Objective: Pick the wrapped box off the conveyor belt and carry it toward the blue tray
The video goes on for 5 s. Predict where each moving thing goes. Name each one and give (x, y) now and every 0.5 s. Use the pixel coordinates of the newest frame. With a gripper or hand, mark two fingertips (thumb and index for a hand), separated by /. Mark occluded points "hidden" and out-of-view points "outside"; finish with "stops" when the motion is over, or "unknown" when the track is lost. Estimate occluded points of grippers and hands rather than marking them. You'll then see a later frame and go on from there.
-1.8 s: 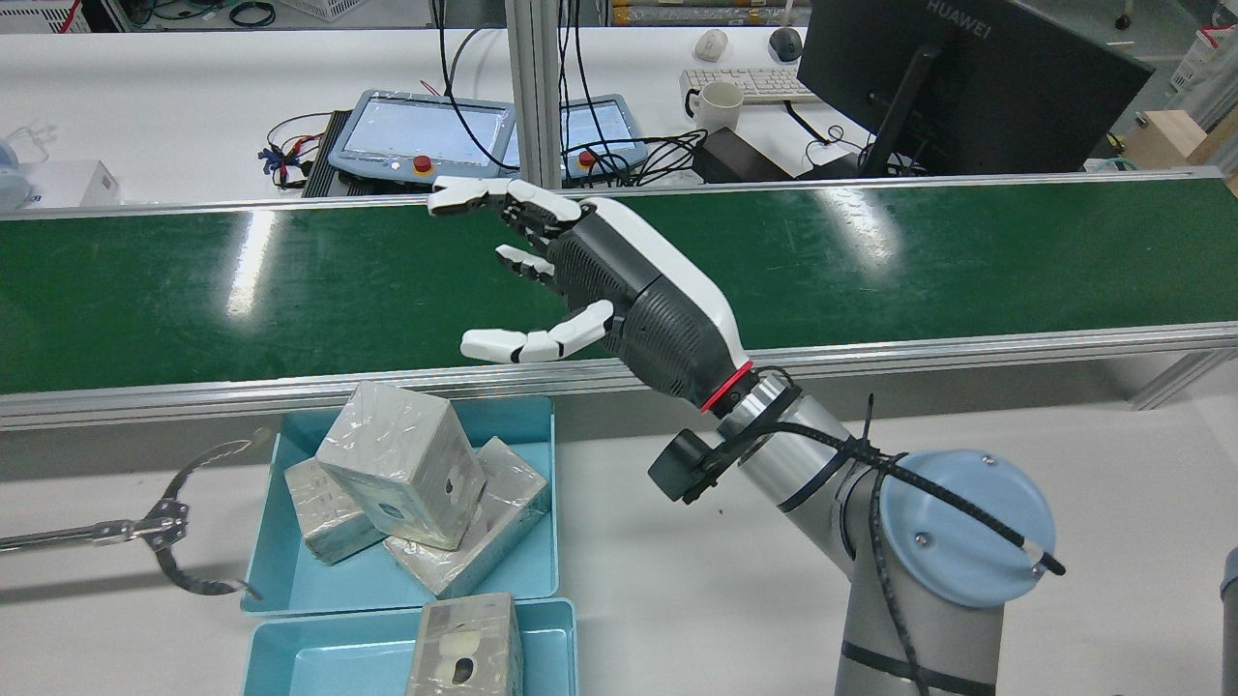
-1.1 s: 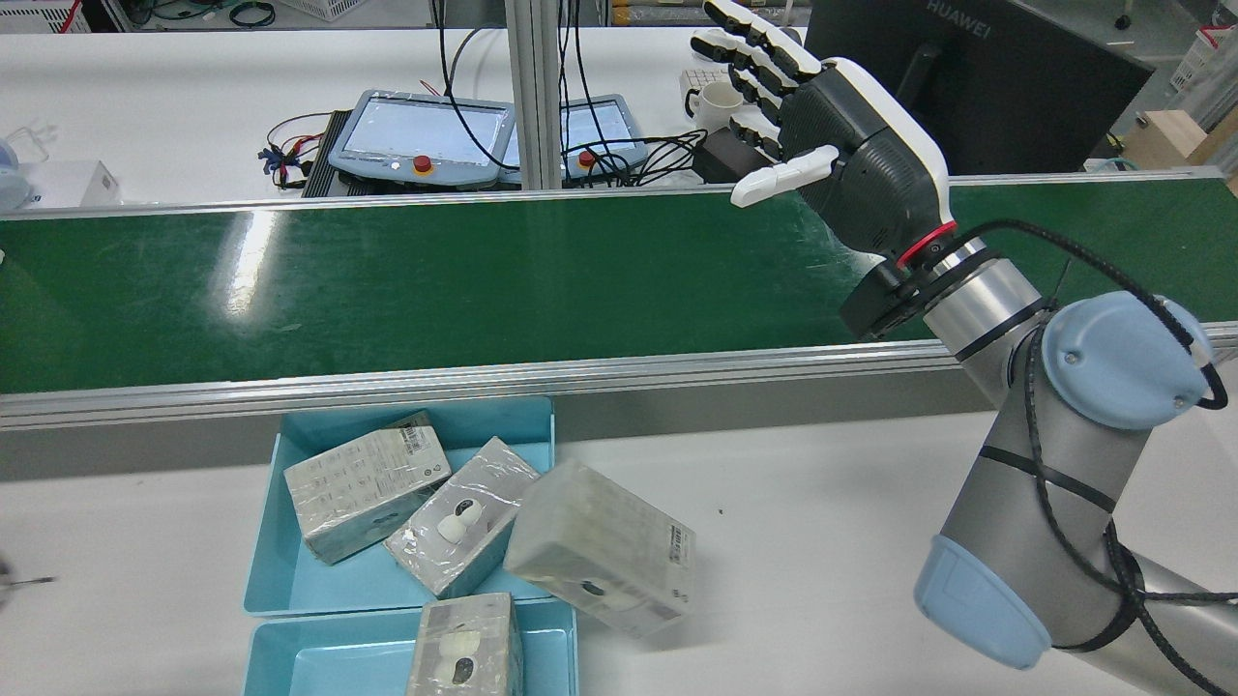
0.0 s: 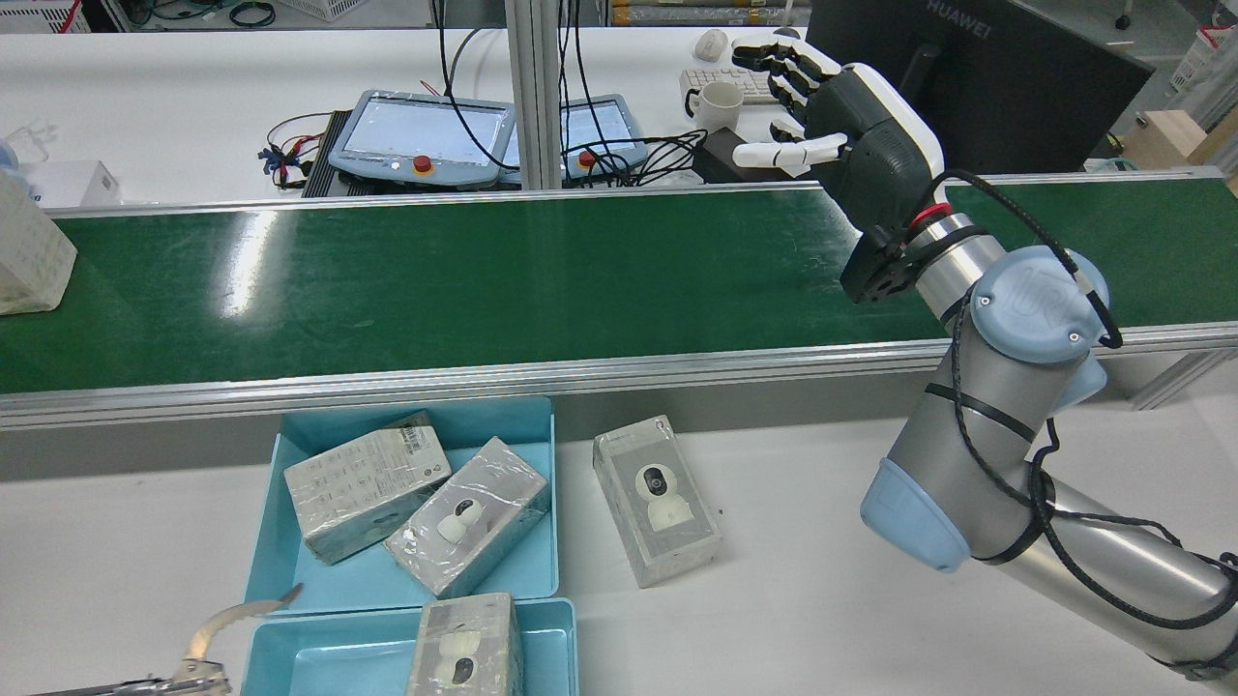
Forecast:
white plastic-wrapped box: (19, 242) (34, 232) (59, 230) (87, 228) (123, 226) (161, 225) (199, 223) (235, 222) (271, 220) (307, 217) (344, 217)
wrapped box with printed text: (366, 487) (366, 487) (366, 487) (366, 487) (366, 487) (339, 486) (309, 484) hidden hidden hidden hidden
shiny wrapped camera box: (466, 516) (466, 516) (466, 516) (466, 516) (466, 516) (449, 519) (430, 521) (332, 532) (203, 545) (205, 545) (296, 525)
blue plastic tray: (404, 507) (404, 507) (404, 507) (404, 507) (404, 507) (387, 511) (368, 516) (279, 530) (163, 547) (167, 547) (265, 531)
metal claw grabber: (300, 586)/(319, 694) (497, 633)/(492, 694) outside outside outside outside (315, 420)/(319, 514) outside outside (10, 512)/(0, 603) (114, 499)/(108, 591)
five-fingered robot hand: (735, 155)/(735, 50) (737, 134)/(745, 22) (739, 137)/(747, 29) (739, 139)/(747, 31) (739, 139)/(747, 31) (735, 140)/(742, 37) (731, 141)/(737, 44) (728, 142)/(733, 48) stops

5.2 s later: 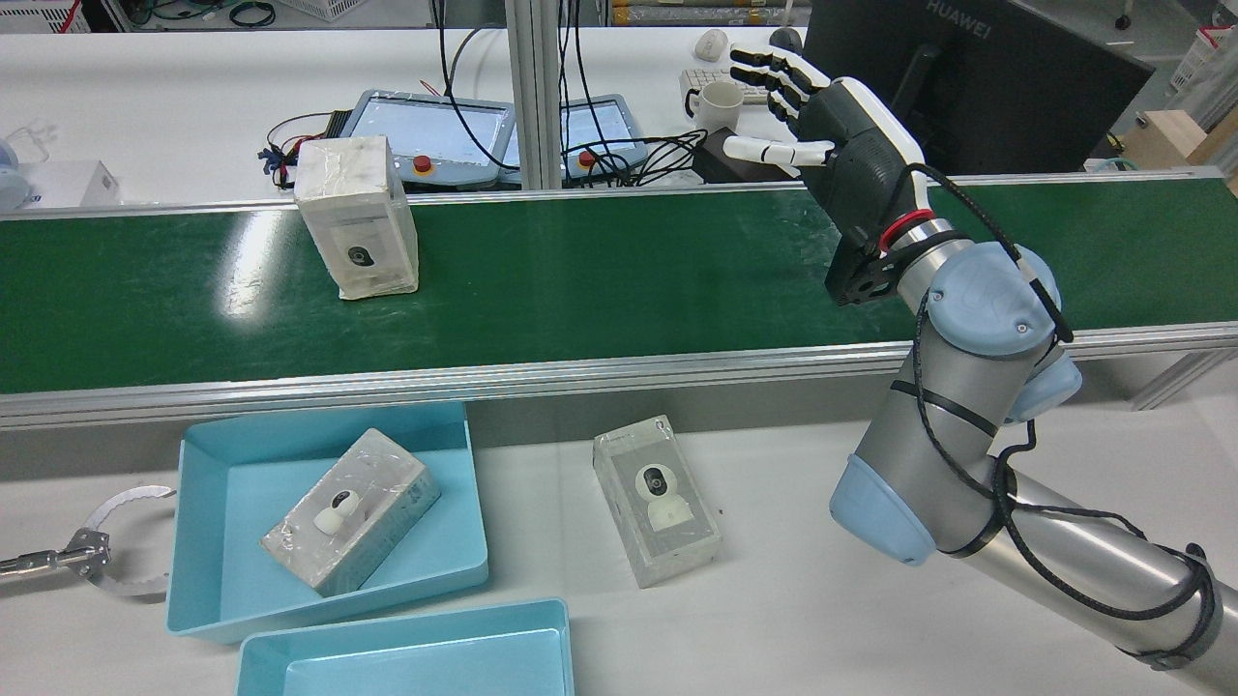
white plastic-wrapped box: (358, 217) (396, 215) (429, 213) (453, 213) (485, 211) (525, 210) (569, 208) (602, 207) (636, 207) (660, 210) (640, 231)
shiny wrapped camera box: (352, 512) (428, 505) stops
blue plastic tray: (325, 520) (407, 509) stops
metal claw grabber: (180, 491)/(176, 584) (260, 510)/(254, 610) (146, 524)/(119, 653) (119, 526)/(84, 665) stops
five-fingered robot hand: (725, 147)/(731, 54) (724, 145)/(729, 54) (719, 153)/(725, 62) (715, 156)/(721, 68) (711, 162)/(718, 70) (692, 176)/(706, 75) (662, 190)/(678, 89) (642, 192)/(654, 100) (634, 197)/(644, 112) (638, 205)/(646, 129) (617, 227)/(621, 144)

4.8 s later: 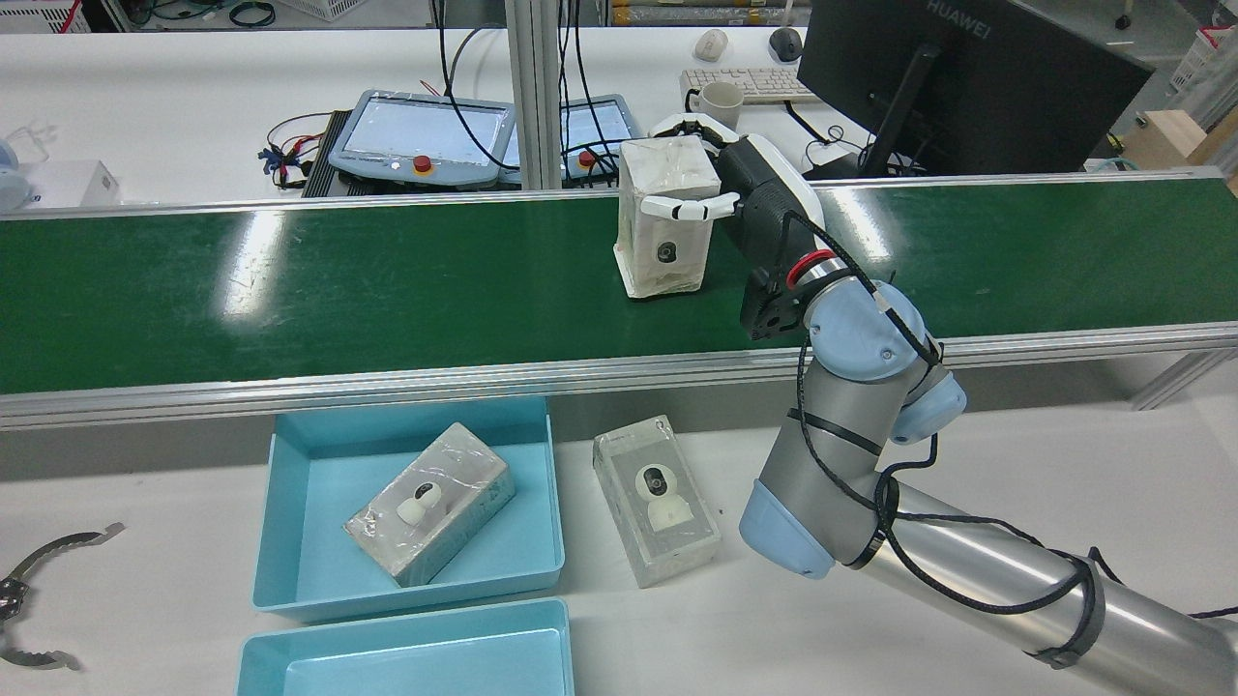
white plastic-wrapped box: (665, 215) (606, 253) (546, 292) (498, 395) (486, 466) (434, 568) (390, 647) (348, 627) hidden hidden (486, 663)
metal claw grabber: (122, 526)/(81, 665) (110, 529)/(82, 674) (99, 532)/(83, 682) (117, 532)/(90, 677) (115, 525)/(84, 663) (94, 508)/(63, 650) (44, 473)/(26, 624) (287, 459)/(263, 604) (404, 437)/(394, 573) (406, 451)/(406, 564) (395, 468)/(402, 561)
five-fingered robot hand: (644, 205)/(652, 133) (579, 257)/(579, 158) (513, 309)/(506, 183) (488, 474)/(440, 319) (498, 552)/(421, 412) (465, 655)/(367, 522) (449, 694)/(318, 611) (395, 694)/(280, 538) (415, 694)/(270, 527) (524, 484)/(450, 343) (621, 290)/(617, 172)

